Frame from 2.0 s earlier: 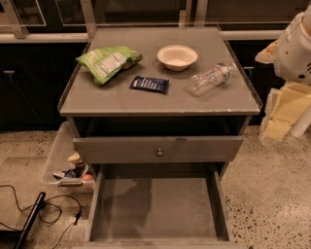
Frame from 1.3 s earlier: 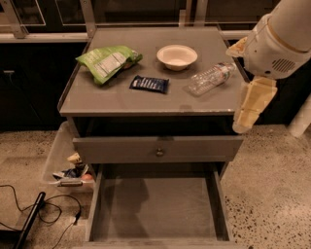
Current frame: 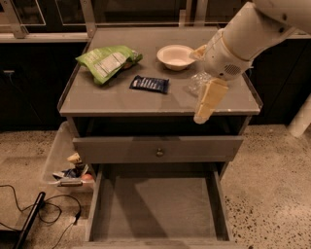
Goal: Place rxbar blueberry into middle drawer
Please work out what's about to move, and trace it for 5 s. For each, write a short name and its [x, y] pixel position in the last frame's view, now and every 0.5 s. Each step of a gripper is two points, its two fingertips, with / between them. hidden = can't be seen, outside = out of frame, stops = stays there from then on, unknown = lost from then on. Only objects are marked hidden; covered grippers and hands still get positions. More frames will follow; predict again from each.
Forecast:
robot gripper with yellow fingers: [199, 121]/[190, 56] [179, 111]/[174, 58] [168, 103]/[165, 61] [161, 100]/[161, 64] [155, 102]/[157, 67] [151, 102]/[154, 69] [149, 99]/[152, 71] [148, 94]/[150, 75] [147, 90]/[149, 77] [147, 90]/[149, 77] [149, 94]/[149, 79]

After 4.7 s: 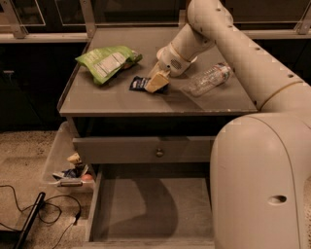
dark blue rxbar blueberry: [149, 86] [151, 90] [153, 94] [165, 109] [180, 131] [183, 155] [184, 163] [182, 179] [181, 194] [182, 197] [184, 201]
robot gripper with yellow fingers: [147, 90]/[149, 77] [150, 96]/[150, 80] [152, 101]/[151, 84] [164, 117]/[164, 98] [176, 140]/[178, 119] [180, 164]/[183, 145] [181, 172]/[184, 154] [179, 186]/[184, 169] [177, 200]/[183, 183] [179, 204]/[184, 187] [180, 207]/[185, 192]

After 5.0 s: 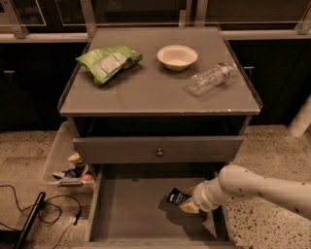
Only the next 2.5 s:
dark blue rxbar blueberry: [184, 201] [181, 199] [178, 197] [175, 196] [173, 197] [172, 198]
robot gripper with yellow fingers: [180, 207]/[185, 192] [177, 206]/[182, 190] [174, 204]/[178, 188] [172, 203]/[175, 188] [171, 205]/[174, 189] [171, 206]/[173, 190]

